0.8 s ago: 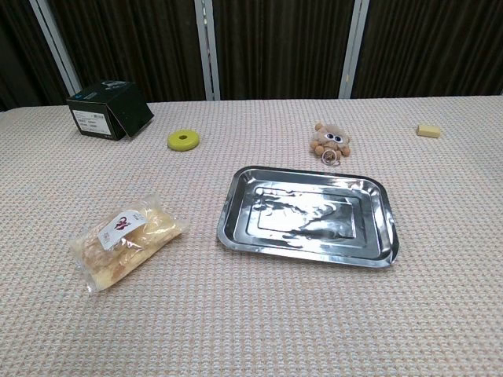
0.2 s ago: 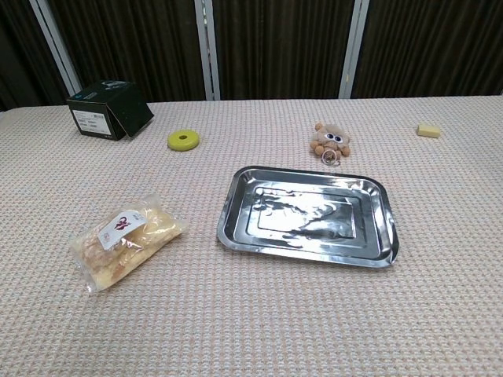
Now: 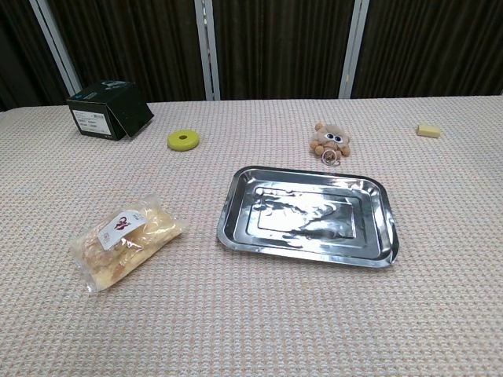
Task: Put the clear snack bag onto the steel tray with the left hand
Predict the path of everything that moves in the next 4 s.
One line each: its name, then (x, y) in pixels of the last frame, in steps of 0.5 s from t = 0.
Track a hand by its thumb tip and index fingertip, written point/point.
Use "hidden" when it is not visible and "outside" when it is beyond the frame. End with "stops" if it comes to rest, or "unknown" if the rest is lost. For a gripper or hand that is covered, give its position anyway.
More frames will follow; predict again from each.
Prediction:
clear snack bag: (127, 243) (127, 243) (127, 243) (135, 240) (138, 216) (189, 162) (261, 169) (296, 203) (306, 213)
left robot hand: outside outside (98, 279)/(148, 203) (125, 268)/(158, 218) (143, 231)/(166, 201) (201, 171)/(218, 147) (272, 179)/(287, 157) (286, 178)/(312, 114) (142, 144)/(168, 63)

